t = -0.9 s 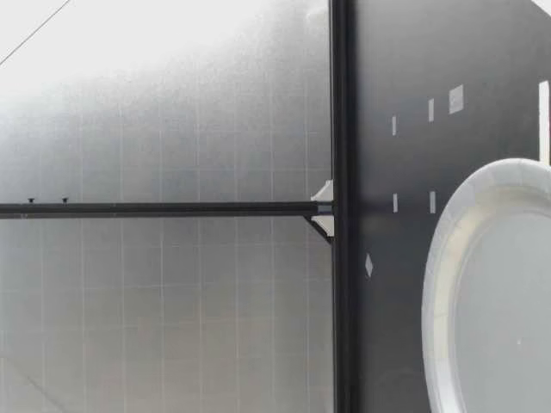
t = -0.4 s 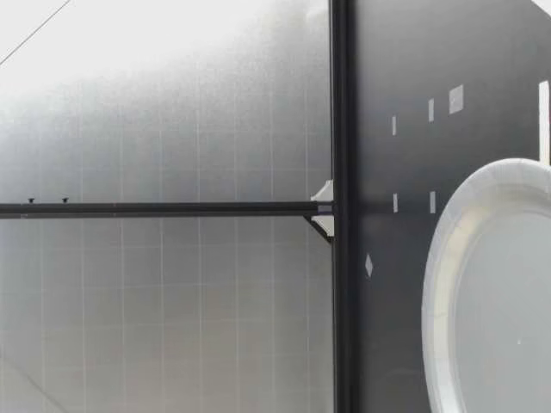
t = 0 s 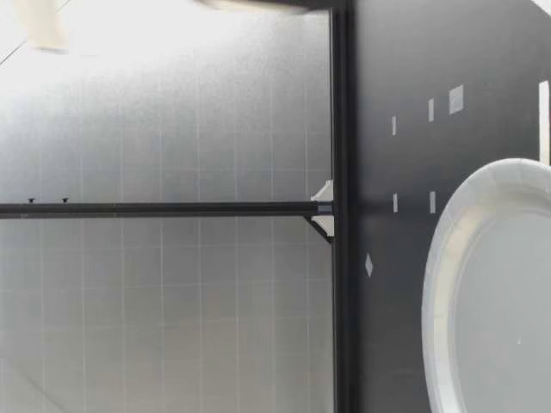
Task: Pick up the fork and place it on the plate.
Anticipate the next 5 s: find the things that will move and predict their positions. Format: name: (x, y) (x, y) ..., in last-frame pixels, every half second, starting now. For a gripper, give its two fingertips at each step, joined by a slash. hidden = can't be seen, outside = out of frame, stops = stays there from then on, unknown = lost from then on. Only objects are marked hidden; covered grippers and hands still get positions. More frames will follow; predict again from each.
silver fork: (544, 4) (544, 4) (544, 4) (544, 4) (541, 8) (451, 88) (241, 144) (89, 247) (54, 276) (42, 281) (47, 287)
left gripper: outside outside outside outside outside outside outside (27, 397)/(119, 392) (0, 368)/(88, 363) (1, 362)/(82, 358) (3, 366)/(71, 359)
right gripper: outside (491, 18)/(482, 19) (500, 11)/(492, 13) (519, 1)/(513, 2) (523, 1)/(518, 1) (452, 22)/(448, 27) (245, 111)/(248, 116) (81, 234)/(95, 230) (46, 262)/(66, 259) (38, 261)/(59, 258) (42, 264)/(64, 263)

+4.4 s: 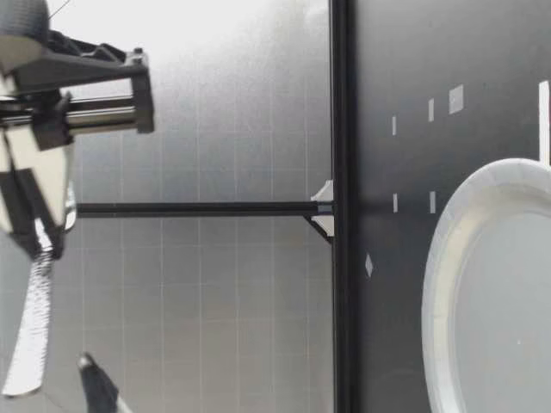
silver fork: (41, 280) (46, 286) (50, 292) (59, 297) (52, 293) (131, 389) (283, 390) (434, 391) (529, 391) stops
left gripper: (0, 361)/(85, 357) (3, 365)/(74, 359) (6, 368)/(62, 361) (12, 370)/(56, 362) (15, 391)/(61, 383) outside outside outside outside outside outside
right gripper: (37, 260)/(58, 257) (41, 264)/(63, 262) (45, 267)/(68, 266) (53, 272)/(77, 270) (40, 273)/(141, 264) (0, 194)/(0, 206) (44, 160)/(62, 175) (87, 126)/(125, 144) (117, 107)/(166, 126) (123, 110)/(173, 128) (125, 111)/(176, 128)

